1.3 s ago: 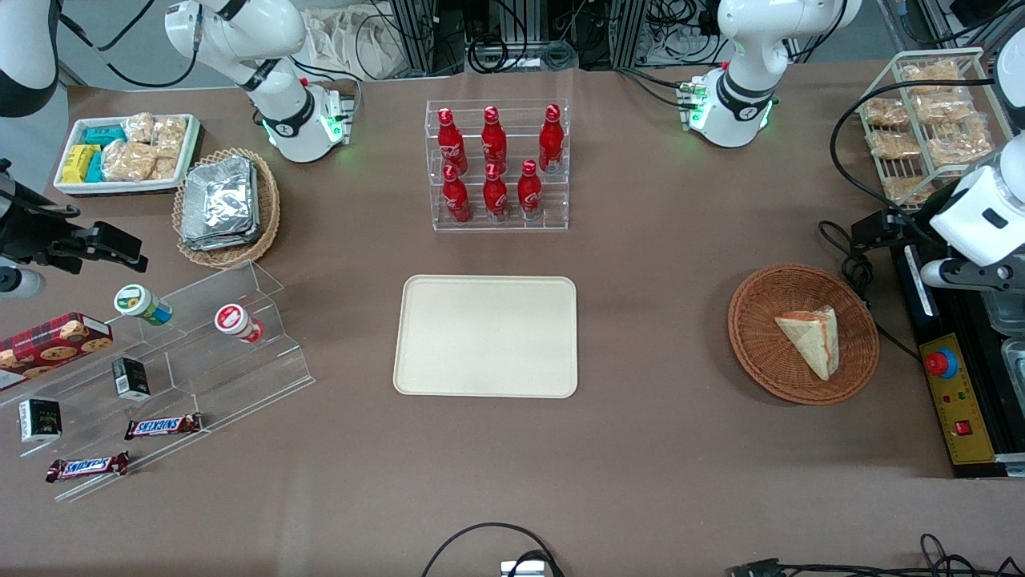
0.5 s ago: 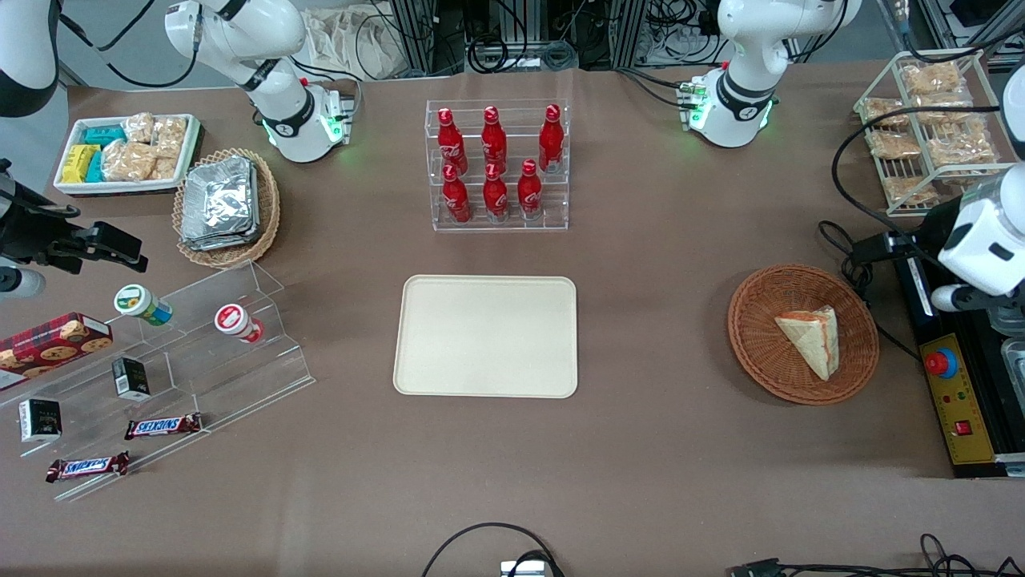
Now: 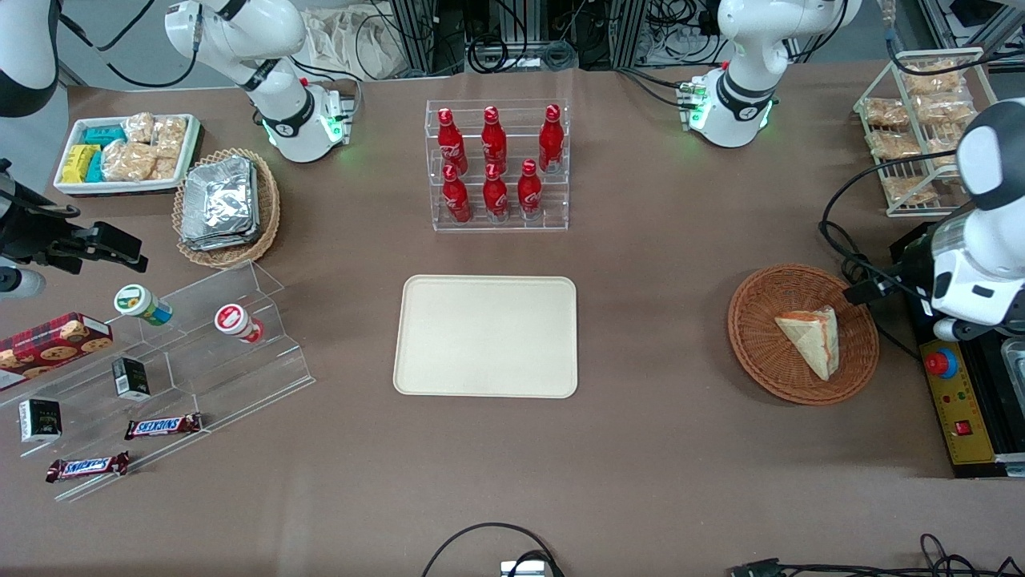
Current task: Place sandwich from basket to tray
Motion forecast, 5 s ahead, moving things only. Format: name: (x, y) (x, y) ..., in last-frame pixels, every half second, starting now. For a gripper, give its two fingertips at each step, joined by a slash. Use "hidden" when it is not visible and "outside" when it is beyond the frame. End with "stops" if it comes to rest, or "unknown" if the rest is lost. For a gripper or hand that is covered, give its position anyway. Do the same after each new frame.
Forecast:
wrapped triangular sandwich: (812, 338) (812, 338) (812, 338) (813, 340) (817, 348) (806, 327) hidden hidden hidden (549, 349) (549, 349)
gripper: (848, 296)/(894, 273) (825, 320)/(856, 290) (807, 335)/(833, 305) (807, 337)/(835, 311) (817, 341)/(828, 331) (810, 318)/(818, 312) (705, 295)/(716, 292) (597, 322)/(606, 320) (559, 333)/(567, 332) (545, 335)/(559, 333) (548, 342)/(592, 332)

